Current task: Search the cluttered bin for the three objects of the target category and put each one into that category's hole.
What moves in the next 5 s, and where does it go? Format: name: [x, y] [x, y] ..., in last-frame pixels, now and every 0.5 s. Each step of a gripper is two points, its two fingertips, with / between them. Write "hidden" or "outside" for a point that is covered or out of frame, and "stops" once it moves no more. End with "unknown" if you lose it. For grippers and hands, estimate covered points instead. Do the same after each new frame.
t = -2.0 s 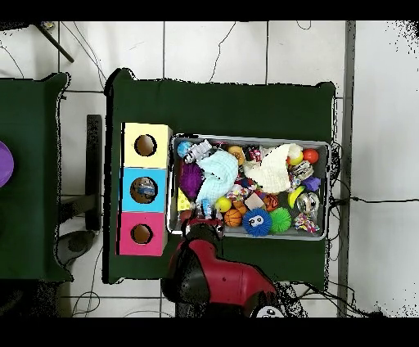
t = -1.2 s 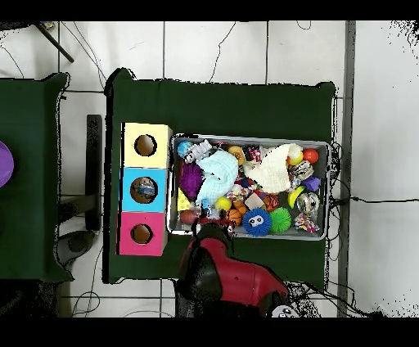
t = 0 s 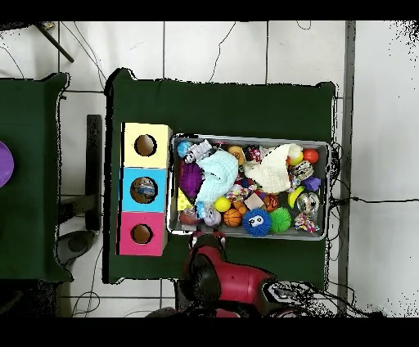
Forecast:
gripper: [205, 226]/[217, 226] [201, 222]/[213, 221] [200, 217]/[212, 217] [200, 214]/[213, 214] [198, 211]/[210, 211] [197, 208]/[210, 209] [199, 207]/[211, 211] [196, 213]/[207, 219] [192, 228]/[202, 235] [197, 229]/[207, 237] [202, 228]/[210, 237]

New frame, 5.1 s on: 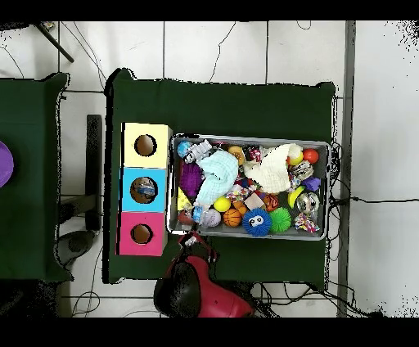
gripper: [202, 228]/[210, 237] [200, 227]/[208, 237] [198, 232]/[206, 242] [199, 235]/[206, 244] [199, 234]/[206, 244] [196, 234]/[202, 244] [189, 236]/[195, 247] [193, 235]/[199, 246] [200, 232]/[205, 243] [200, 231]/[205, 242] [197, 229]/[202, 240]

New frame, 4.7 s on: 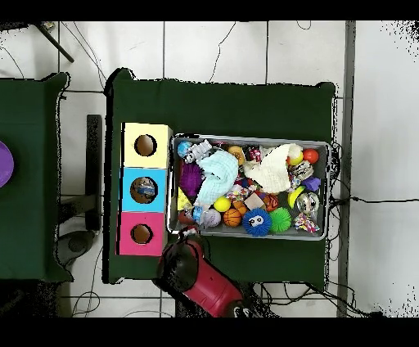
gripper: [198, 229]/[203, 240] [197, 228]/[202, 239] [197, 225]/[202, 235] [198, 224]/[203, 235] [196, 224]/[202, 235] [191, 227]/[197, 238] [189, 226]/[195, 238] [197, 222]/[202, 234] [197, 216]/[202, 228] [197, 210]/[203, 222] [200, 205]/[206, 217]

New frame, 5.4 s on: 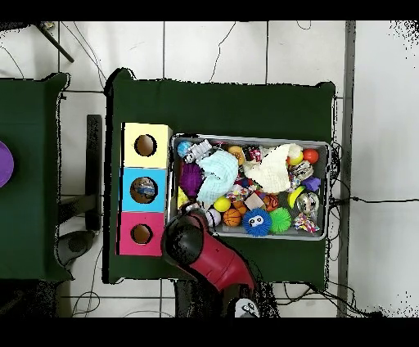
blue candy in clear bag: hidden hidden hidden hidden [189, 216] [180, 221] [177, 222] stops
gripper: [201, 206]/[207, 218] [202, 201]/[208, 212] [201, 200]/[206, 211] [199, 202]/[205, 213] [192, 207]/[200, 216] [182, 213]/[193, 219] [178, 216]/[190, 221] [178, 217]/[189, 220] [180, 217]/[189, 219] stops

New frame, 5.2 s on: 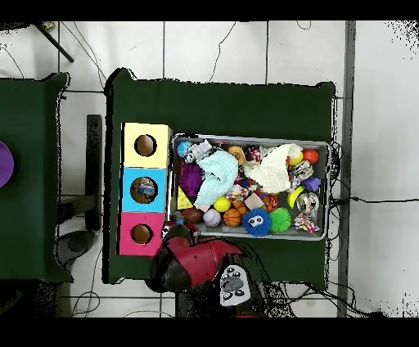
blue candy in clear bag: [175, 224] [174, 223] [172, 223] [171, 220] [170, 216] [169, 212] [168, 210] [165, 211] [165, 212] [167, 211] [169, 210]
gripper: [181, 217]/[188, 218] [179, 218]/[180, 218] [179, 219]/[180, 219] [177, 217]/[178, 217] [177, 212]/[178, 212] [174, 208]/[176, 208] [172, 206]/[173, 206] [169, 208]/[170, 208] [168, 210]/[169, 210] [171, 209]/[173, 209] [174, 206]/[175, 206]

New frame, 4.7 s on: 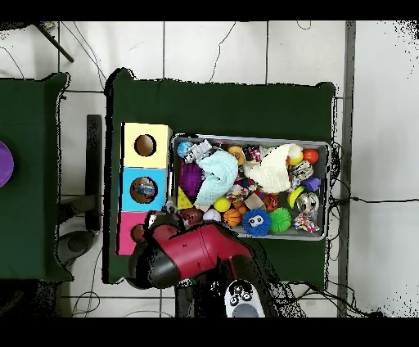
blue candy in clear bag: [168, 210] [170, 210] [168, 215] [164, 216] [160, 219] [154, 222] [147, 224] [143, 223] [143, 219] [142, 211] [138, 205]
gripper: [173, 207]/[174, 207] [175, 206]/[176, 206] [174, 212]/[175, 213] [170, 213]/[171, 213] [168, 216]/[169, 216] [159, 220]/[160, 220] [150, 221]/[152, 221] [146, 221]/[148, 221] [148, 216]/[149, 216] [148, 209]/[149, 209] [142, 203]/[144, 203]

